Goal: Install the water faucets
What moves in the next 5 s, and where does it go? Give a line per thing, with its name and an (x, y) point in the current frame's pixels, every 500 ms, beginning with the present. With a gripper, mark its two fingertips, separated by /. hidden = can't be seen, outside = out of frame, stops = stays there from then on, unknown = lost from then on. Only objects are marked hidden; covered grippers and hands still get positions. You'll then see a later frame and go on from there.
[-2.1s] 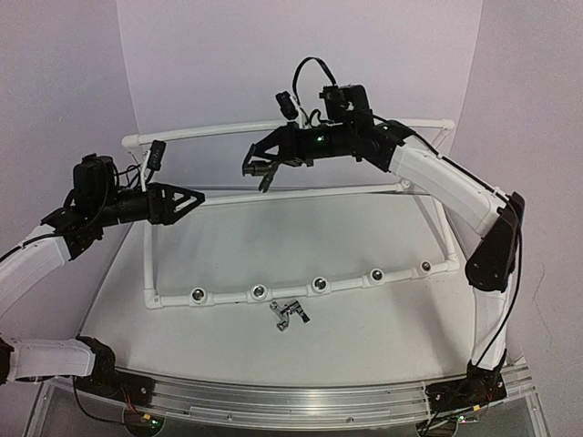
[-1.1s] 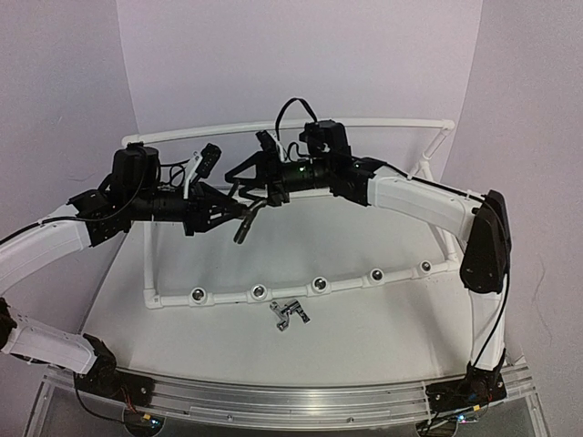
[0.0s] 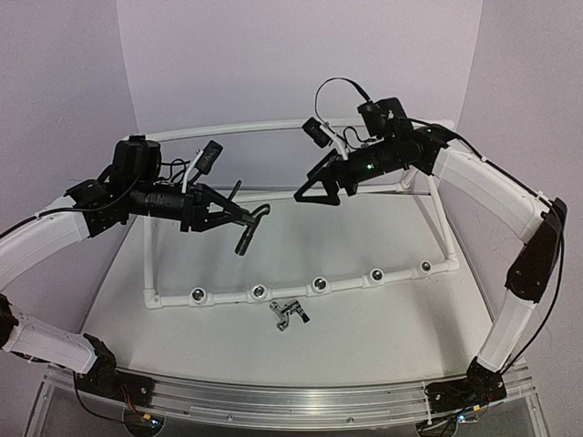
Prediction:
dark metal faucet: (248, 222) (254, 235) (257, 242) (259, 244) (271, 247) (298, 252) (320, 262) (317, 271) (318, 274) (320, 278) (321, 281)
robot's left gripper: (241, 211)/(243, 215) (248, 226)/(249, 228) (251, 230)/(251, 234) (253, 232)/(252, 235) (253, 230)/(252, 238) (222, 201)/(241, 216) (192, 226)/(223, 231) (209, 287)/(231, 302) (218, 290)/(232, 307) (223, 294)/(232, 306) (227, 296)/(231, 302)
robot's right gripper: (297, 197)/(302, 181) (283, 264)/(271, 231) (261, 260)/(257, 243) (255, 259)/(251, 250) (256, 258)/(255, 256) (296, 266)/(296, 263) (318, 275)/(316, 271) (313, 284)/(312, 280) (315, 290)/(314, 286) (314, 287)/(312, 282) (317, 293)/(316, 289)

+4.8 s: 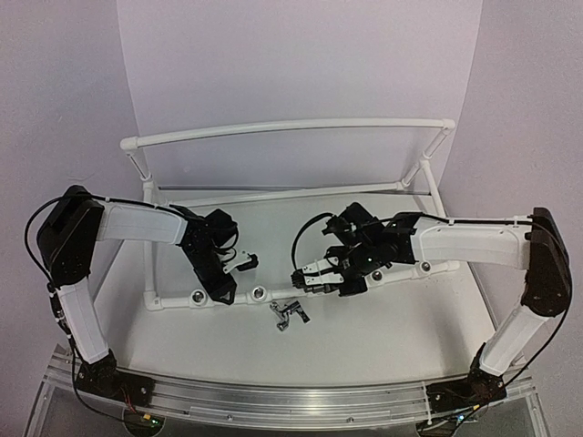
dark metal faucet: (322, 281) (321, 281) (321, 283) (322, 284) (324, 281) (327, 281) (330, 282) (331, 282) stops
robot's left gripper: (225, 295)/(231, 303) (232, 295)/(234, 298) (232, 296)/(239, 306) (235, 300)/(239, 307) (238, 301)/(243, 308) (241, 302)/(247, 308) stops
robot's right gripper: (319, 296)/(318, 292) (316, 291)/(315, 287) (316, 293)/(314, 288) (316, 293)/(315, 289) (321, 291)/(320, 287) (324, 292)/(324, 287) (325, 294)/(324, 290) (329, 297)/(326, 294) (329, 298)/(326, 295) (326, 294)/(325, 290) (330, 292)/(330, 287)

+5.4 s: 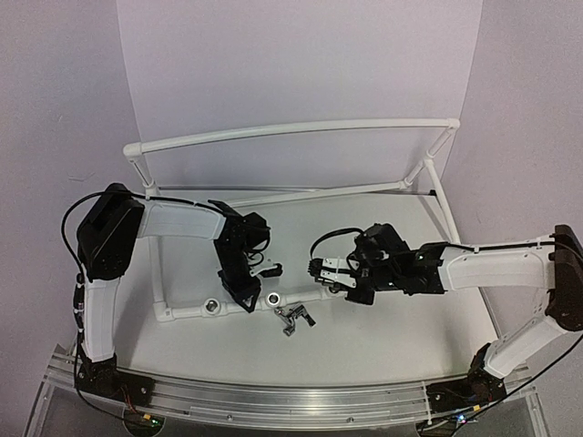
dark metal faucet: (335, 279) (336, 278) (338, 275) (340, 274) (340, 274) (340, 274) (340, 274) (341, 274) (342, 274) (346, 275) (350, 276)
robot's left gripper: (246, 304)/(252, 311) (248, 305)/(254, 311) (249, 305)/(256, 311) (250, 306)/(257, 311) (251, 306)/(257, 311) (251, 306)/(257, 311) (251, 306)/(258, 310) (251, 306)/(258, 310) (253, 306)/(259, 310) (257, 306)/(264, 310) (264, 304)/(271, 306)
robot's right gripper: (330, 293)/(330, 289) (330, 293)/(332, 289) (333, 291)/(335, 287) (329, 294)/(341, 283) (323, 296)/(343, 269) (356, 299)/(359, 260) (380, 293)/(354, 256) (348, 277)/(330, 233) (342, 279)/(363, 254) (334, 287)/(364, 279) (338, 291)/(365, 284)

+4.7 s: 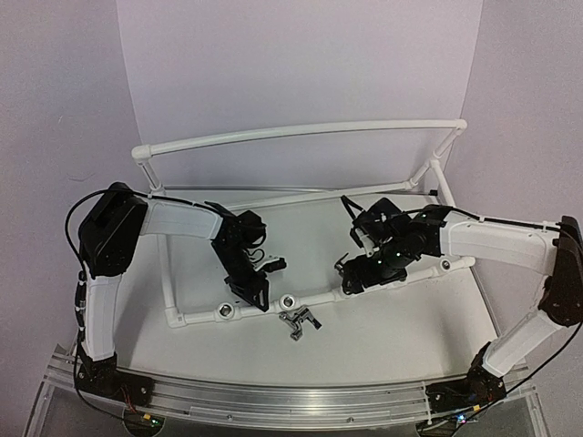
robot's left gripper: (260, 306)/(266, 309) (267, 303)/(273, 305) (273, 294)/(273, 294) (274, 293)/(274, 293) (274, 292)/(274, 292) (269, 286)/(281, 290) (251, 281)/(268, 295) (238, 303)/(251, 323) (220, 309)/(227, 323) (214, 303)/(219, 316) (214, 302)/(220, 315)
robot's right gripper: (341, 295)/(369, 287) (338, 291)/(361, 286) (341, 290)/(353, 289) (345, 287)/(353, 287) (337, 285)/(365, 286) (347, 269)/(375, 266) (356, 232)/(371, 206) (367, 252)/(364, 209) (380, 271)/(353, 230) (369, 288)/(334, 265) (358, 287)/(327, 269)

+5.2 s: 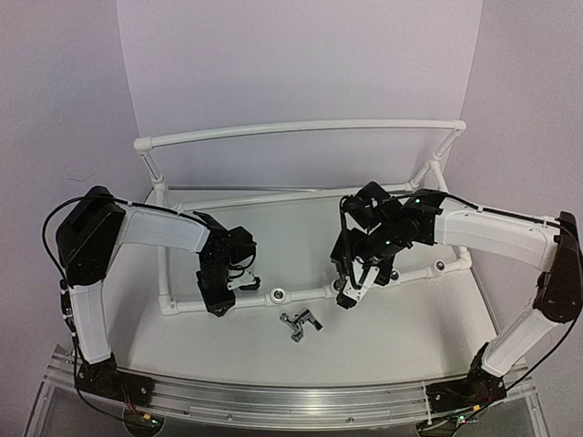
robot's right gripper: (357, 287)/(326, 270) (349, 291)/(324, 279) (344, 290)/(326, 281) (341, 289)/(329, 283) (339, 292)/(331, 288) (338, 294)/(332, 292) (337, 294)/(331, 291) (334, 295)/(330, 290) (336, 308)/(320, 285) (360, 304)/(333, 284) (350, 290)/(323, 277)

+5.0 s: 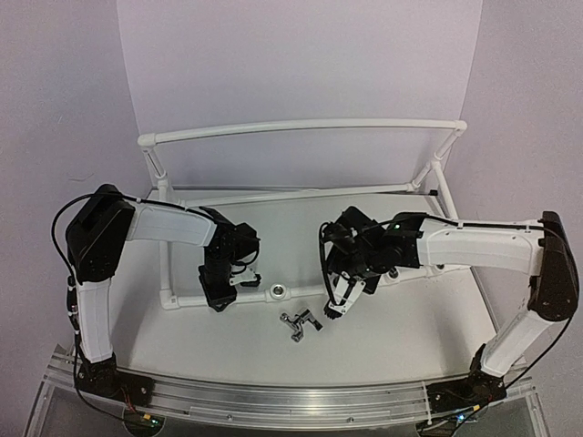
robot's right gripper: (350, 290)/(323, 277) (342, 284)/(326, 275) (339, 282)/(330, 277) (340, 284)/(333, 278) (340, 286)/(335, 279) (339, 287)/(337, 280) (337, 287)/(338, 281) (336, 287)/(339, 282) (334, 285)/(339, 282) (288, 259)/(310, 240) (379, 286)/(357, 242)

